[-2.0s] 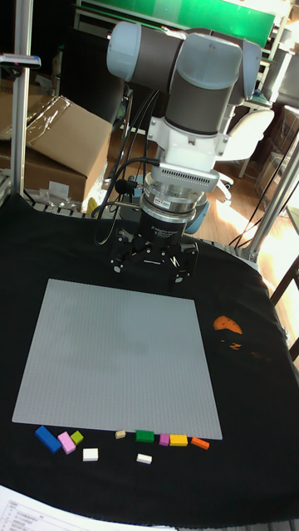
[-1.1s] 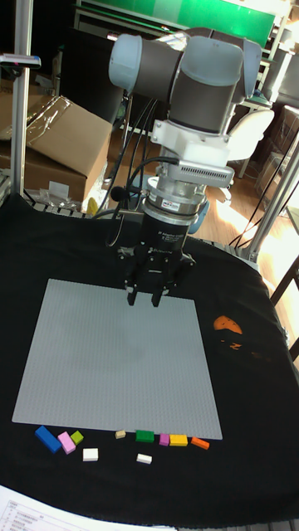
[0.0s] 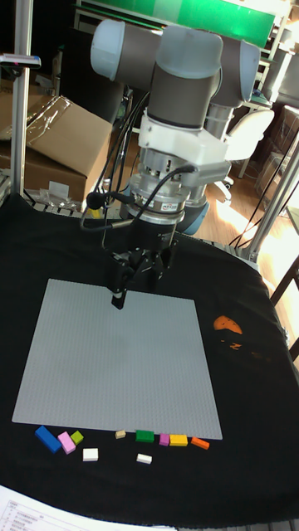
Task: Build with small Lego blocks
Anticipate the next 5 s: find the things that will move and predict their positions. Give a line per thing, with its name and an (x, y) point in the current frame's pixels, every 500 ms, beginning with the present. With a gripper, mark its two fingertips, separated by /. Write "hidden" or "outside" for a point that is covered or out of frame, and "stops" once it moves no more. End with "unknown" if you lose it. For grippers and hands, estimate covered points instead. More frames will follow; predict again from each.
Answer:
black two-finger gripper: (119, 308)/(151, 290) (124, 309)/(154, 288) (127, 310)/(158, 292) (129, 313)/(163, 297) (125, 319)/(162, 300) (99, 336)/(133, 312) (69, 357)/(102, 328) (47, 373)/(81, 341) (40, 382)/(77, 348) (36, 387)/(75, 353) (30, 402)/(61, 373)

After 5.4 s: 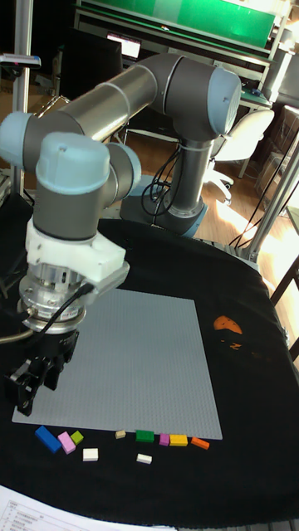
long blue Lego brick: (48, 439) (48, 439) (48, 439) (48, 439) (48, 439) (49, 439) (50, 439) (51, 436) (50, 429) (51, 415) (50, 404)
black two-finger gripper: (25, 414)/(50, 389) (27, 431)/(54, 407) (31, 441)/(56, 420) (36, 443)/(57, 425) (36, 445)/(55, 429) (37, 447)/(53, 433) (41, 445)/(54, 434) (44, 441)/(54, 432) (44, 433)/(54, 425) (43, 420)/(55, 412) (43, 408)/(55, 403)

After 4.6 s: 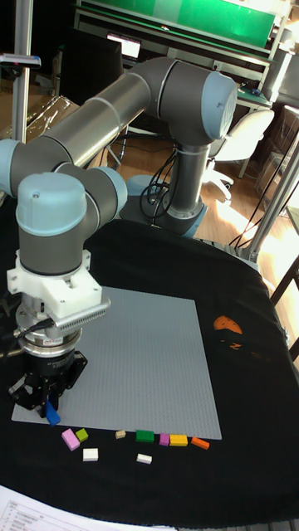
long blue Lego brick: (51, 412) (50, 402) (48, 397) (49, 399) (50, 400) (43, 399) (46, 399) (50, 399) (51, 400) (51, 398) (51, 397)
black two-finger gripper: (43, 417)/(55, 410) (43, 405)/(56, 401) (41, 399)/(55, 398) (42, 401)/(56, 400) (44, 402)/(57, 402) (37, 402)/(67, 402) (39, 402)/(64, 402) (44, 401)/(58, 402) (45, 402)/(58, 404) (44, 400)/(58, 401) (44, 398)/(58, 399)

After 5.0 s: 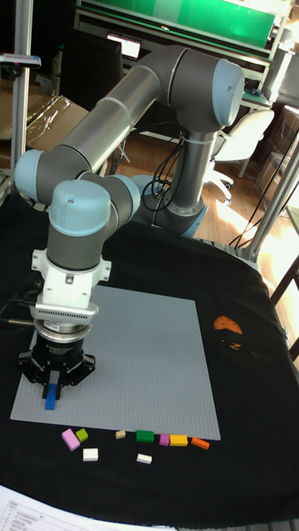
long blue Lego brick: (51, 397) (53, 396) (54, 396) (55, 396) (55, 397) (53, 399) (52, 401) (57, 400) (59, 399) (55, 401) (51, 401)
black two-finger gripper: (44, 398)/(58, 399) (46, 398)/(60, 399) (48, 398)/(61, 398) (49, 398)/(62, 398) (47, 399)/(66, 399) (43, 400)/(71, 400) (40, 401)/(75, 401) (47, 400)/(64, 400) (43, 398)/(66, 399) (44, 400)/(62, 401) (44, 401)/(58, 402)

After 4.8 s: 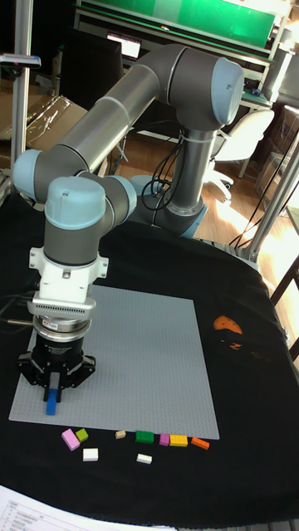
black two-finger gripper: (45, 401)/(59, 402) (43, 400)/(57, 401) (43, 399)/(57, 401) (44, 398)/(57, 400) (43, 399)/(56, 401) (42, 400)/(55, 402) (42, 400)/(56, 402) (46, 400)/(60, 401) (47, 402)/(63, 402) (46, 403)/(67, 404) (44, 404)/(70, 404)

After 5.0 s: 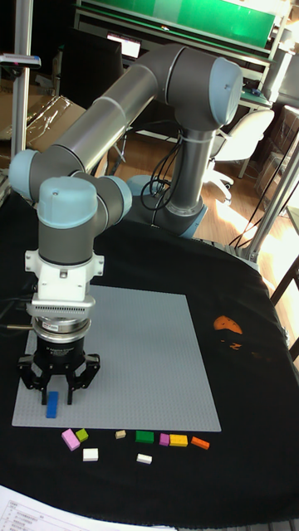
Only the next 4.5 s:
black two-finger gripper: (44, 404)/(70, 404) (48, 400)/(64, 400) (50, 399)/(57, 400) (49, 401)/(54, 402) (49, 404)/(53, 404) (51, 404)/(59, 404) (53, 404)/(64, 404) (54, 406)/(68, 405) (54, 411)/(70, 409) (53, 417)/(71, 412)

